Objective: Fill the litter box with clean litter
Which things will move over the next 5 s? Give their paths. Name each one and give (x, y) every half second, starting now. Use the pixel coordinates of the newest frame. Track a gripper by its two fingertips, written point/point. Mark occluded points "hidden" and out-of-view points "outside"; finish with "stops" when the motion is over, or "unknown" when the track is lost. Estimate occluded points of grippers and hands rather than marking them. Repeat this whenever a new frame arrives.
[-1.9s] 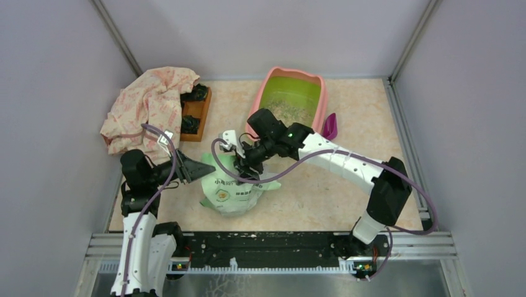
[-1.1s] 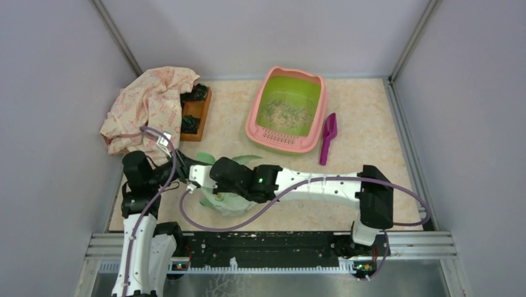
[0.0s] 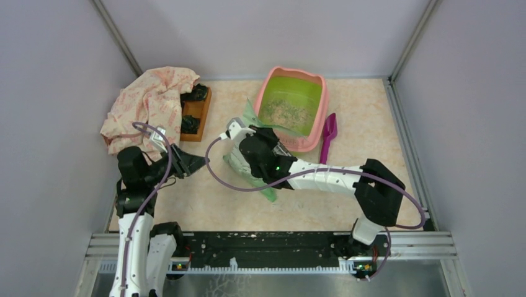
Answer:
robot's left gripper: (206, 159)/(209, 159) (204, 158)/(208, 158) (192, 156)/(200, 153) (190, 158)/(198, 153) (194, 157)/(201, 153) (198, 158)/(204, 154) (197, 155)/(203, 151) (214, 142)/(217, 139) (217, 126)/(222, 126) (235, 122)/(238, 125) (238, 126)/(238, 126)
robot's right gripper: (269, 125)/(270, 125) (264, 128)/(265, 127) (250, 137)/(251, 136) (250, 136)/(251, 135) (247, 134)/(248, 134) (241, 138)/(242, 138) (240, 139)/(241, 138) (238, 141)/(245, 137) (241, 138)/(245, 135) (246, 135)/(249, 133) (248, 135)/(255, 131)

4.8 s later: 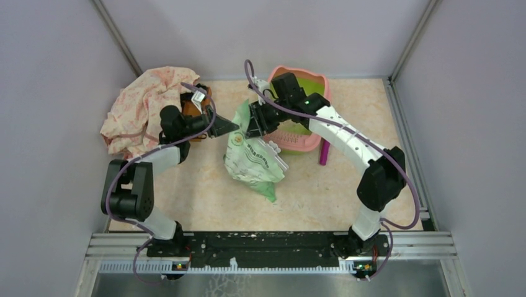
robot's left gripper: (239, 126)/(239, 126) (228, 124)/(228, 124) (224, 123)/(224, 123) (222, 122)/(222, 122) (223, 123)/(223, 123) (224, 123)/(224, 123) (224, 123)/(224, 123) (224, 123)/(224, 123) (224, 123)/(224, 123) (226, 119)/(225, 119) (234, 113)/(234, 115)
robot's right gripper: (246, 136)/(251, 134) (259, 134)/(270, 128) (266, 142)/(277, 133) (263, 147)/(274, 136) (276, 138)/(284, 132) stops

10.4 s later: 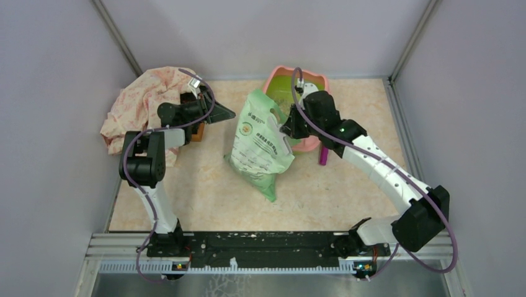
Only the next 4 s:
robot's left gripper: (235, 113)/(235, 114) (235, 113)/(234, 114) (235, 113)/(234, 114) (234, 112)/(233, 113) (223, 90)/(226, 94) (204, 115)/(217, 114) (200, 120)/(215, 117) (180, 129)/(199, 124) (178, 136)/(198, 133)
robot's right gripper: (284, 129)/(284, 129) (285, 131)/(286, 131) (281, 135)/(291, 133) (286, 131)/(301, 129) (294, 125)/(315, 121) (316, 134)/(341, 134) (335, 132)/(352, 137) (343, 132)/(368, 138) (347, 149)/(370, 155)

